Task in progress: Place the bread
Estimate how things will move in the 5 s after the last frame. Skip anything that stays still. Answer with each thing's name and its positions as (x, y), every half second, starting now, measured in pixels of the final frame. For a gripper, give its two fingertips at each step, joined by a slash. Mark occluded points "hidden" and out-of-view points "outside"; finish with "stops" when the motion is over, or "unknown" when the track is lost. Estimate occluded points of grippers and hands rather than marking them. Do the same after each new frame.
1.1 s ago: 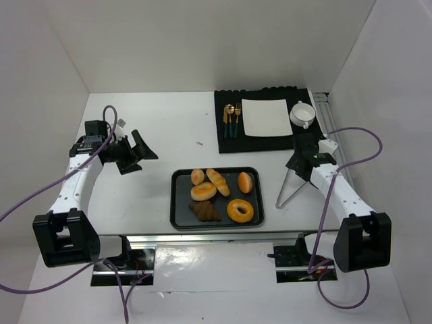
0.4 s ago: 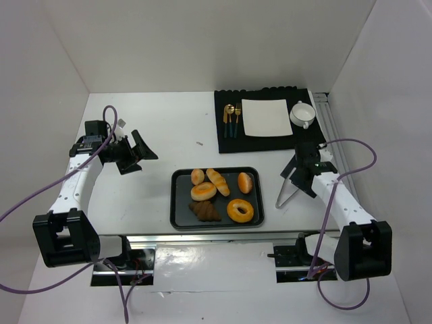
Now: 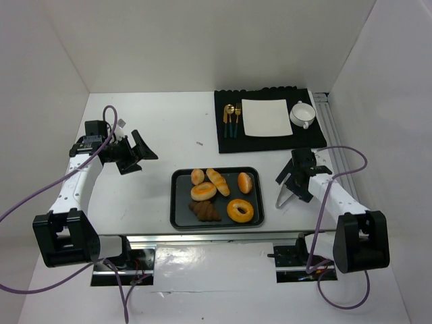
metal tongs: (292, 184) (291, 183) (271, 183) (242, 199) (233, 219) (229, 219) (223, 216) (217, 199) (234, 160) (263, 124) (260, 123)
dark brown croissant: (205, 211) (205, 211) (205, 211) (205, 211) (205, 211) (205, 210) (201, 207) (198, 186) (222, 144) (262, 113) (261, 112)
pale golden bagel: (203, 192) (203, 192) (203, 192) (203, 192) (203, 192) (203, 192) (201, 191) (195, 194) (192, 201) stops
robot's left gripper: (140, 168)/(156, 157) (140, 168)/(156, 157) (139, 169)/(156, 158) (138, 165)/(155, 154) stops
robot's right gripper: (282, 184)/(300, 197) (287, 181)/(297, 188) (280, 166)/(283, 168) (238, 214)/(242, 212) (234, 227)/(241, 223) (228, 224)/(239, 218) (224, 225)/(235, 217) (212, 207)/(220, 201) (238, 151)/(248, 151) (260, 133)/(269, 135) (258, 122)/(271, 125)

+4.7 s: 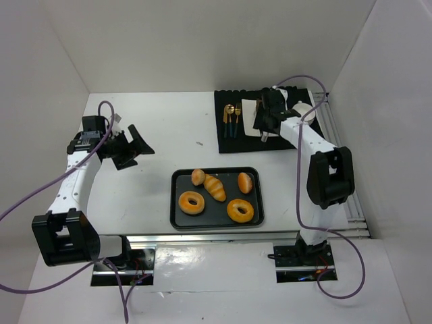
metal tongs: (262, 122) (258, 123) (245, 155) (232, 189) (231, 195) (237, 192) (259, 162) (281, 127) (280, 119) (268, 133) (268, 163)
golden striped croissant: (215, 188) (215, 188) (215, 188) (215, 188) (215, 187) (220, 179) (250, 145) (279, 116) stops
robot's right gripper: (258, 126)/(269, 129) (262, 119)/(271, 121) (232, 175)/(240, 172) (228, 197)/(239, 192) (230, 202)/(241, 196) (234, 201)/(241, 197) (261, 159)/(271, 158) (277, 130)/(285, 132) (273, 125)/(286, 128) (253, 133)/(261, 132) (272, 171)/(281, 172)

